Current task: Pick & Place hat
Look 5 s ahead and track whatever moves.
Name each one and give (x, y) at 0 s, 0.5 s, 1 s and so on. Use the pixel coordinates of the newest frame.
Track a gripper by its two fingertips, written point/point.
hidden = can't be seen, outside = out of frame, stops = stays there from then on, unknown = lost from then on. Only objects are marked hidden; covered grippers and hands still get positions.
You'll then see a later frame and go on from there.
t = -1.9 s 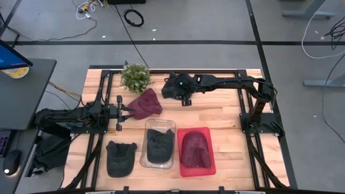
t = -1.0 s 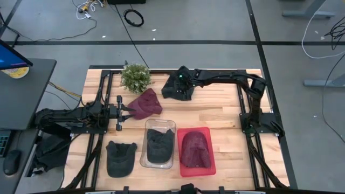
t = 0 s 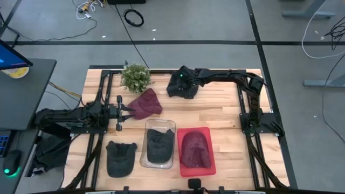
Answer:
black cap: (182, 86) (182, 85) (177, 101) (171, 113) (166, 124) (161, 134) (159, 137) (159, 138) (162, 139) (165, 140) (161, 140)
black cap: (160, 145) (160, 145) (160, 145) (160, 145) (160, 145) (160, 145) (161, 145) (162, 144) (165, 145) (168, 146) (165, 145)
clear plastic container: (158, 144) (158, 144) (158, 144) (158, 144) (158, 144) (158, 144) (159, 143) (161, 143) (164, 143) (167, 143) (164, 142)
robot's right gripper: (184, 87)/(184, 86) (183, 84)/(183, 84) (179, 98)/(179, 98) (178, 108)/(178, 108) (175, 121)/(175, 121) (168, 134)/(168, 134) (163, 135)/(163, 135) (159, 138)/(159, 138) (163, 141)/(163, 140) (165, 140)/(165, 140) (161, 141)/(161, 140)

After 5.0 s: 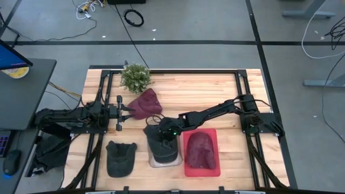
robot's right gripper: (161, 141)/(161, 140) (160, 143)/(160, 139) (158, 139)/(158, 135) (151, 138)/(151, 133) (148, 137)/(148, 132) (151, 135)/(151, 130) (157, 138)/(157, 134) (163, 139)/(164, 136) (157, 139)/(158, 136) (154, 138)/(155, 135) (154, 139)/(155, 136)

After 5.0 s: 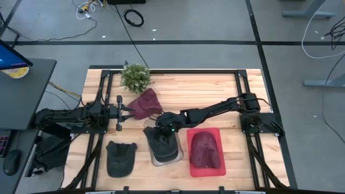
robot's right gripper: (154, 139)/(155, 136) (163, 156)/(162, 152) (161, 168)/(160, 163) (167, 165)/(166, 161) (166, 166)/(166, 161) (163, 167)/(163, 163) (159, 165)/(159, 162) (156, 167)/(156, 166) (155, 170)/(156, 166) (156, 176)/(155, 169) (170, 180)/(170, 173)

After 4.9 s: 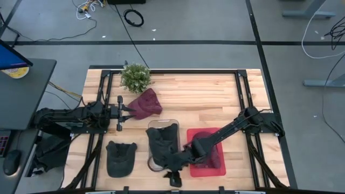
red tray: (206, 152) (206, 152) (206, 152) (206, 152) (203, 148) (197, 142) stops
maroon cap: (205, 150) (205, 150) (205, 150) (205, 150) (202, 146) (196, 141) stops
robot's right gripper: (164, 179)/(164, 171) (190, 185)/(190, 177) (197, 185)/(197, 177) (198, 180)/(198, 173) (195, 173)/(195, 173) (190, 166)/(190, 166) (190, 169)/(190, 167) (188, 169)/(187, 160) (172, 138)/(171, 128) (176, 117)/(176, 107) (175, 105)/(178, 96)

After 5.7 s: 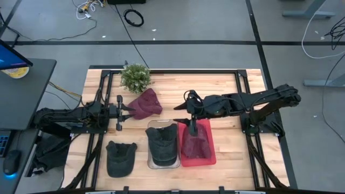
robot's left gripper: (136, 110)/(136, 114) (136, 109)/(136, 113) (128, 113)/(126, 117) (98, 136)/(93, 140) (116, 163)/(111, 168) (129, 164)/(126, 168) (128, 155)/(127, 160) (120, 157)/(121, 162) (122, 156)/(123, 160) (123, 158)/(123, 162) (124, 159)/(125, 162)
robot's right gripper: (174, 120)/(174, 110) (179, 117)/(178, 107) (202, 103)/(201, 93) (206, 102)/(205, 93) (206, 105)/(205, 96) (206, 105)/(205, 95) (206, 106)/(205, 96) (207, 112)/(204, 103) (208, 116)/(204, 107) stops

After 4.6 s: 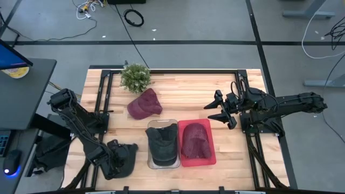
black cap: (122, 160) (123, 156) (125, 153) (129, 150) (137, 147) (144, 144) (155, 145) (159, 145) stops
robot's left gripper: (123, 159)/(124, 163) (125, 159)/(125, 161) (126, 156)/(126, 156) (132, 147)/(132, 147) (139, 144)/(139, 144) (158, 147)/(158, 147) (165, 146)/(165, 146) (166, 147)/(166, 147) (166, 149)/(166, 152) (168, 151)/(168, 157) (153, 147)/(154, 151)

